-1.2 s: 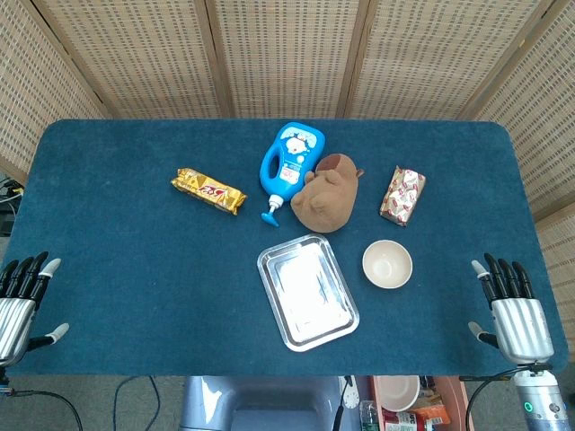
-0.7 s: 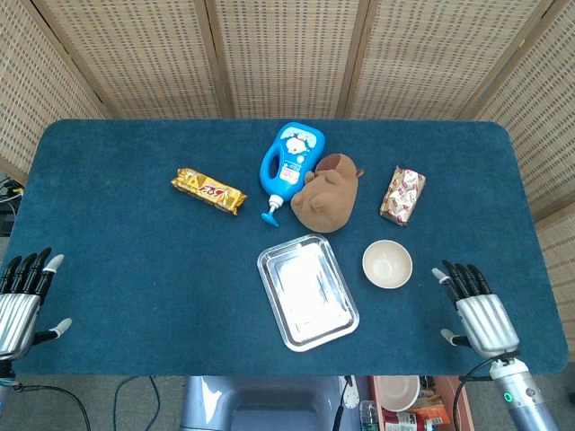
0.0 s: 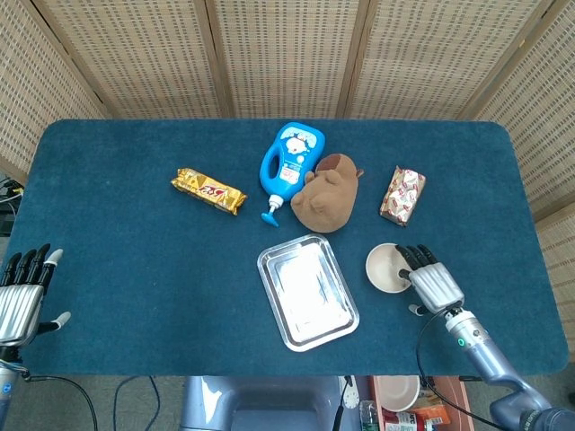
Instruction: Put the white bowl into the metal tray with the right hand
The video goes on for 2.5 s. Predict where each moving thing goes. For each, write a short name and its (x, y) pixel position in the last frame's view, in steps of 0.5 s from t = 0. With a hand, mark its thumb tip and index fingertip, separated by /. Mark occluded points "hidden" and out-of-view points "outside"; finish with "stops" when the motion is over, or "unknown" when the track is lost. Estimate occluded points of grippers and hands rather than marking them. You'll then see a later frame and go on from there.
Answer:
white bowl: (390, 268) (389, 269) (335, 286) (302, 293) (306, 290) (306, 290)
right robot hand: (411, 307)/(402, 274) (401, 296)/(395, 274) (354, 308)/(342, 288) (321, 313)/(307, 288) (347, 304)/(330, 265) (420, 297)/(405, 238)

